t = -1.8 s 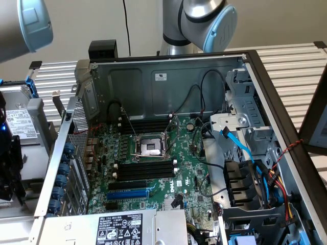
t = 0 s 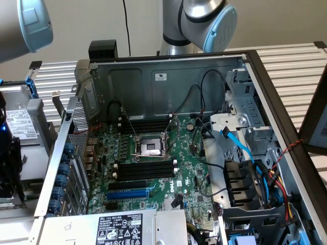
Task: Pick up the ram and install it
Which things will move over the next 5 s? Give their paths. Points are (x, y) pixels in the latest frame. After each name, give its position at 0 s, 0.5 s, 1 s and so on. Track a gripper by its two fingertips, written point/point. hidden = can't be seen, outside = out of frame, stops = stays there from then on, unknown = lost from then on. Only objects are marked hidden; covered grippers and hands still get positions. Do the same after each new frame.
green RAM stick: (0, 205) (0, 205) (0, 205) (0, 205) (0, 204) (0, 201) (0, 196) (0, 191) (0, 185) (0, 179) (0, 174)
black two-finger gripper: (15, 205)/(18, 201) (15, 205)/(18, 201) (15, 205)/(18, 201) (15, 204)/(18, 201) (14, 204)/(17, 200) (13, 200)/(16, 197) (11, 196)/(14, 192) (9, 191)/(12, 188) (6, 185)/(9, 181) (3, 179)/(6, 176) (1, 174)/(4, 170)

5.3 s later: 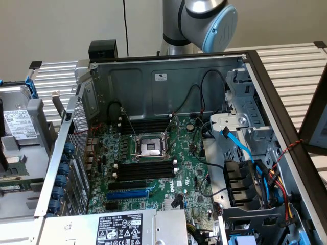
green RAM stick: (0, 171) (0, 164) (0, 157) (0, 150) (0, 143) (0, 136) (0, 129) (0, 126) (0, 123) (0, 120) (0, 117)
black two-finger gripper: (0, 171)/(3, 167) outside outside outside outside outside outside outside outside outside (3, 116)/(5, 113)

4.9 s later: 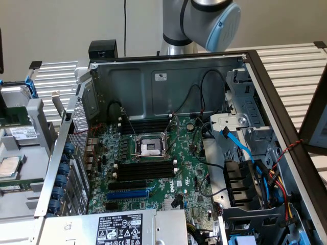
green RAM stick: (0, 118) (4, 116) (16, 114) (30, 113) (43, 113) (57, 112) (75, 111) (86, 111) (99, 111) (110, 111) (121, 111)
black two-finger gripper: (0, 116)/(2, 113) (15, 115)/(17, 112) (28, 113)/(31, 110) (42, 112)/(44, 109) (54, 111)/(56, 108) (68, 110)/(70, 107) (85, 109)/(87, 106) (97, 109)/(99, 106) (110, 109)/(111, 106) (122, 109)/(123, 106) (133, 109)/(134, 106)

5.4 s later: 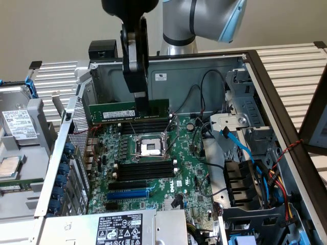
green RAM stick: (129, 111) (132, 111) (134, 111) (137, 110) (140, 110) (143, 110) (146, 110) (148, 110) (148, 111) (148, 113) (147, 117)
black two-finger gripper: (142, 109)/(142, 106) (144, 109)/(145, 106) (147, 109)/(147, 106) (150, 108)/(150, 105) (152, 108)/(153, 105) (155, 108)/(156, 105) (158, 108)/(158, 105) (159, 108)/(159, 105) (159, 109)/(159, 106) (159, 111)/(159, 108) (157, 115)/(157, 112)

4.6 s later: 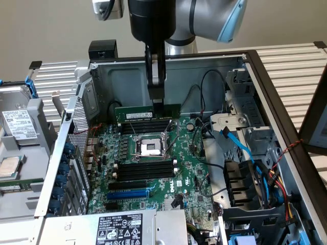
green RAM stick: (148, 113) (147, 117) (146, 121) (145, 126) (145, 130) (145, 134) (145, 138) (145, 142) (145, 146) (146, 150) (146, 152)
black two-finger gripper: (158, 112)/(158, 109) (157, 116)/(157, 113) (156, 120)/(156, 117) (155, 124)/(155, 121) (154, 128)/(154, 125) (154, 133)/(154, 130) (153, 137)/(153, 134) (153, 141)/(153, 138) (153, 145)/(153, 142) (153, 149)/(153, 145) (153, 152)/(153, 148)

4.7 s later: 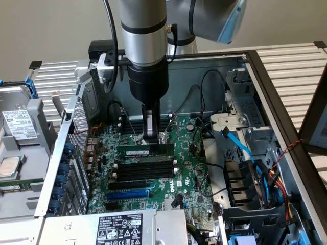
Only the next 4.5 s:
green RAM stick: (146, 151) (146, 153) (146, 156) (146, 158) (145, 159) (145, 160) (145, 162) stops
black two-finger gripper: (153, 150)/(153, 147) (153, 152)/(153, 149) (153, 155)/(153, 152) (153, 157)/(153, 154) (153, 159)/(153, 156) (153, 160)/(153, 156) (153, 161)/(153, 158) stops

